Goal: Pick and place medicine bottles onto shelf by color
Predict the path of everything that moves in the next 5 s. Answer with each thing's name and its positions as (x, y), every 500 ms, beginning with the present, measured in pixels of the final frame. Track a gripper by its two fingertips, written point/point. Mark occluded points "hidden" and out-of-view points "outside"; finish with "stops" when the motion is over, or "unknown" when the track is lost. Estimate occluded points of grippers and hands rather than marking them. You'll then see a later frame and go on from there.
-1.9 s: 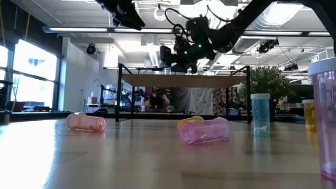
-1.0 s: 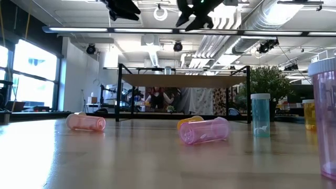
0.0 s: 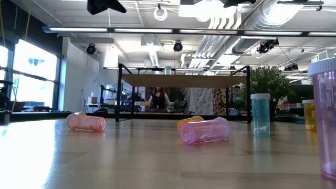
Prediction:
robot's left gripper: (125, 12)/outside (92, 1)/outside outside outside outside outside outside outside outside outside outside
robot's right gripper: outside/(224, 8) outside/(233, 8) outside/(233, 9) outside/(233, 9) outside/(234, 9) stops

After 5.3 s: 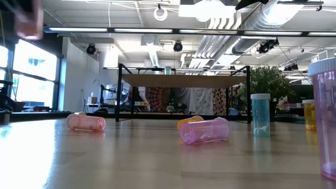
pink pill bottle: (29, 16) (80, 32) (130, 49) (136, 58) (142, 67) (142, 70) hidden hidden hidden hidden (141, 71)
robot's left gripper: (39, 23)/(37, 13) (109, 45)/(110, 42) (130, 50)/(131, 48) (139, 56)/(140, 56) (143, 69)/(144, 69) (143, 74)/(144, 74) (141, 75)/(143, 74) (141, 75)/(143, 75) (139, 75)/(143, 75) (142, 69)/(146, 70) (138, 53)/(141, 53)
robot's right gripper: (230, 1)/(235, 10) (229, 3)/(234, 12) (224, 14)/(231, 21) (219, 22)/(227, 28) stops

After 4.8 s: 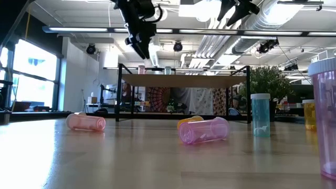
robot's left gripper: (143, 58)/(147, 58) (137, 47)/(140, 44) (127, 62)/(131, 61) (129, 67)/(134, 67) (132, 70)/(137, 70) (134, 69)/(139, 69) (129, 64)/(134, 64) (138, 40)/(143, 36) (142, 36)/(149, 28) (146, 25)/(150, 14) (144, 17)/(146, 4)
robot's right gripper: (218, 22)/(226, 27) (217, 21)/(225, 27) (217, 21)/(225, 27) (217, 20)/(225, 27) (217, 20)/(225, 26) (217, 20)/(225, 26) (217, 19)/(225, 26) (236, 20)/(243, 27) (261, 22)/(270, 33) (282, 45)/(296, 55) (294, 67)/(311, 74)

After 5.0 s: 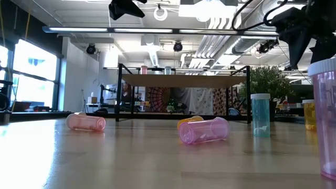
orange pill bottle: (311, 115) (311, 115) (311, 115) (311, 115) (311, 115) (276, 83) (239, 51) (224, 39) (220, 40) (220, 57) (221, 69)
robot's left gripper: (144, 17)/(146, 4) (143, 17)/(145, 4) (143, 17)/(144, 5) (142, 18)/(143, 6) (142, 18)/(143, 6) (142, 24)/(144, 14) (142, 29)/(143, 20) (141, 32)/(142, 24) (139, 35)/(142, 26) stops
robot's right gripper: (294, 67)/(311, 74) (299, 87)/(318, 88) (298, 104)/(318, 106) (303, 105)/(317, 106) (306, 105)/(317, 106) (272, 73)/(280, 76) (236, 43)/(243, 48) (223, 31)/(228, 35) (219, 36)/(223, 38) (218, 54)/(220, 55) (219, 68)/(221, 69)

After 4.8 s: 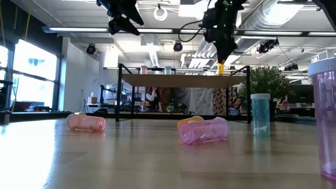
robot's left gripper: (139, 35)/(143, 26) (139, 35)/(143, 26) (139, 35)/(143, 26) (139, 35)/(143, 26) (139, 35)/(142, 26) (139, 35)/(142, 26) (136, 37)/(140, 28) (126, 36)/(128, 26) (106, 48)/(112, 38) (95, 48)/(111, 39) (94, 61)/(114, 53)
robot's right gripper: (219, 64)/(221, 65) (219, 69)/(221, 70) (219, 69)/(221, 70) (219, 69)/(222, 70) (218, 70)/(221, 70) (215, 66)/(218, 67) (207, 48)/(211, 50) (208, 31)/(213, 35) (208, 27)/(213, 32) stops

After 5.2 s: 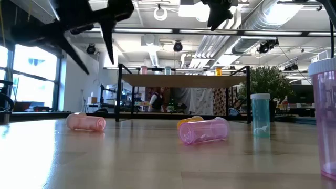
pink pill bottle: (86, 122) (86, 122) (86, 122) (86, 122) (86, 122) (85, 122) (83, 121) (80, 84) (96, 43) (117, 22) (138, 1)
robot's left gripper: (91, 74)/(113, 66) (96, 88)/(120, 78) (80, 84)/(83, 76) (82, 101)/(66, 99) (84, 118)/(66, 119) (83, 127)/(68, 128) (76, 126)/(67, 127) (77, 90)/(68, 91) (100, 50)/(94, 53) (127, 21)/(122, 27) outside/(139, 6)
robot's right gripper: (209, 28)/(211, 31) (208, 28)/(211, 31) (208, 28)/(211, 31) (208, 28)/(212, 32) (208, 28)/(212, 32) (208, 28)/(212, 32) (208, 27)/(212, 31) (202, 12)/(206, 21) outside/(202, 3) outside outside

